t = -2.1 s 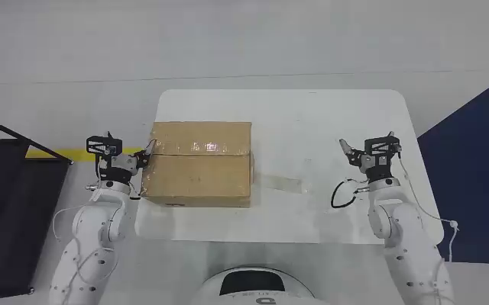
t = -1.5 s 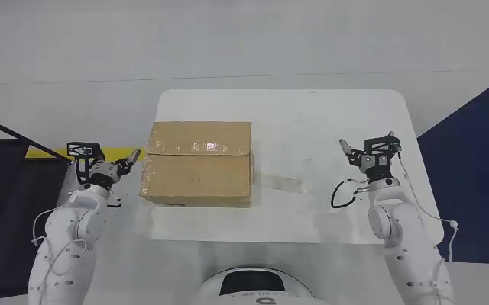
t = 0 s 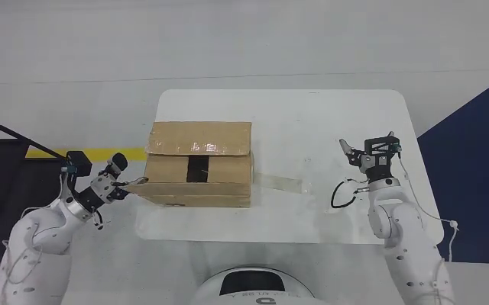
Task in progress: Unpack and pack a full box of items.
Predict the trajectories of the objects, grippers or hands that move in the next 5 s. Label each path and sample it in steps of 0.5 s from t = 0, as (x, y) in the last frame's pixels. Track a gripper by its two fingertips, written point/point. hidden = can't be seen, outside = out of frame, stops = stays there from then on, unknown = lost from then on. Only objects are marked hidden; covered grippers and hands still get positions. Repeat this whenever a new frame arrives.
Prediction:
robot's left gripper: (122, 155)/(147, 180) (122, 161)/(150, 197) (122, 164)/(152, 201) (96, 144)/(135, 171) (98, 141)/(138, 167) stops
robot's right gripper: (336, 140)/(385, 132) (336, 140)/(385, 132) (336, 140)/(385, 132) (336, 140)/(385, 132) (313, 132)/(359, 118) (262, 158)/(294, 121) (247, 165)/(273, 124) (243, 156)/(264, 121) (240, 133)/(264, 99) (235, 99)/(267, 61) (240, 110)/(269, 81)

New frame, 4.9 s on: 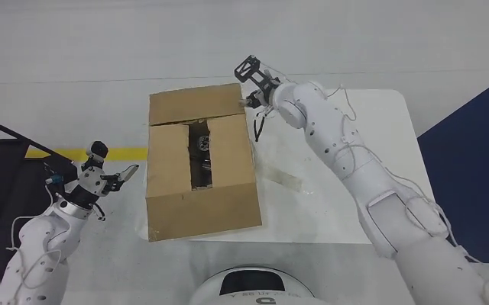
robot's left gripper: (98, 141)/(138, 167) (99, 141)/(138, 166) (116, 133)/(164, 171) (155, 143)/(192, 179) (167, 136)/(201, 173) (180, 139)/(208, 176) (178, 128)/(212, 163) (187, 121)/(226, 158) (224, 121)/(256, 161) (227, 110)/(263, 149) (102, 119)/(162, 142)
robot's right gripper: (238, 105)/(267, 75) (242, 115)/(266, 83) (275, 159)/(302, 120) (272, 158)/(299, 120) (266, 144)/(296, 112) (262, 144)/(291, 114) (259, 161)/(281, 125) (267, 165)/(287, 127) (333, 157)/(364, 129) (330, 157)/(364, 129) (327, 156)/(363, 128)

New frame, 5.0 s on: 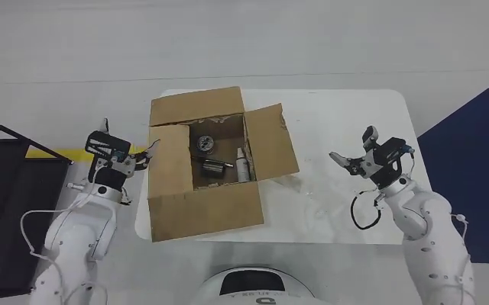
cardboard box: (202, 160) (202, 160) (202, 160) (202, 160) (202, 160) (202, 160) (206, 160) (215, 159) (221, 158) stops
dark hollow cylinder: (213, 169) (213, 169) (213, 169) (213, 169) (213, 169) (213, 169) (217, 169) (225, 168) (231, 167) stops
metal rod: (204, 159) (204, 159) (204, 159) (204, 159) (204, 159) (204, 159) (207, 159) (216, 158) (221, 157) stops
white spray bottle: (242, 166) (242, 166) (242, 166) (242, 166) (242, 166) (242, 166) (246, 166) (254, 167) (260, 167) stops
robot's left gripper: (102, 119)/(162, 142) (79, 142)/(134, 150) (74, 144)/(128, 149) (74, 144)/(128, 149) (74, 144)/(128, 149) (60, 145)/(115, 147) (111, 143)/(155, 154) (133, 130)/(175, 145) (132, 129)/(174, 144) (128, 130)/(170, 144) (136, 131)/(177, 149)
robot's right gripper: (327, 156)/(363, 128) (289, 156)/(318, 122) (270, 173)/(292, 127) (229, 179)/(245, 127) (229, 179)/(245, 127) (209, 181)/(221, 129) (200, 172)/(212, 126) (213, 169)/(226, 127) (201, 164)/(215, 120) (218, 175)/(225, 133) (194, 164)/(203, 123)

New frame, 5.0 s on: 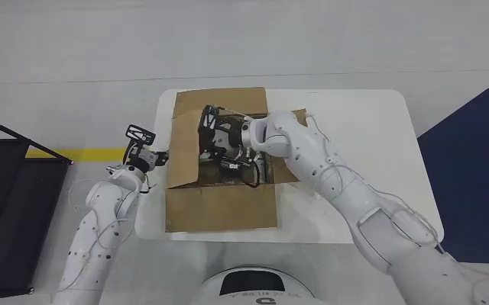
robot's left gripper: (136, 131)/(177, 149) (112, 126)/(156, 136) (62, 134)/(106, 133) (52, 126)/(98, 129) (70, 113)/(111, 125) stops
robot's right gripper: (194, 164)/(203, 123) (175, 167)/(181, 120) (158, 175)/(162, 130) (139, 165)/(149, 121) (159, 159)/(163, 113) (160, 159)/(163, 113) (165, 175)/(162, 129) (196, 193)/(207, 138) (199, 194)/(211, 141) (221, 175)/(241, 144) (222, 177)/(240, 151)

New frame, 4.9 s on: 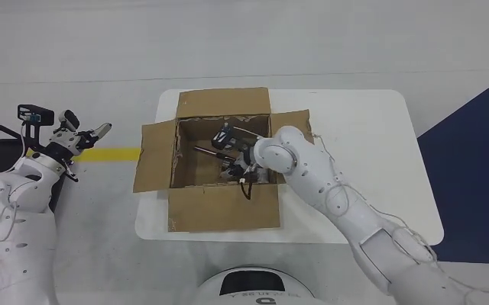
dark hollow cylinder: (233, 166) (233, 166) (227, 161) (221, 154) (220, 140) (226, 131) (255, 132) (302, 136) (328, 140) (346, 136) (360, 135)
robot's right gripper: (220, 178)/(239, 151) (223, 176)/(239, 150) (222, 173)/(231, 157) (216, 164)/(222, 154) (208, 147)/(215, 136) (224, 137)/(232, 125) (234, 129)/(244, 118) (311, 132)/(324, 126) (317, 138)/(329, 131) (365, 132)/(377, 131) (366, 126)/(376, 128)

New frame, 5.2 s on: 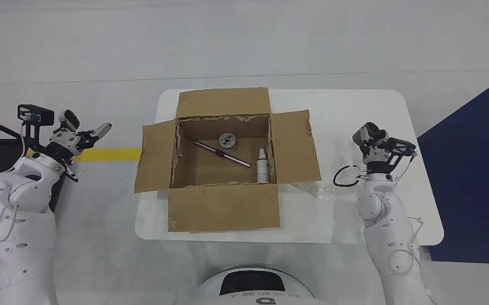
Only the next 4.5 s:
dark hollow cylinder: (365, 135) (358, 139) (357, 144) stops
robot's right gripper: (366, 126)/(377, 129) (358, 130)/(369, 132) (356, 138)/(367, 139) (350, 143)/(371, 145) (362, 139)/(399, 142) (331, 116)/(365, 114) (331, 115)/(365, 114) (233, 139)/(276, 111) (211, 144)/(250, 115) (216, 164)/(253, 142)

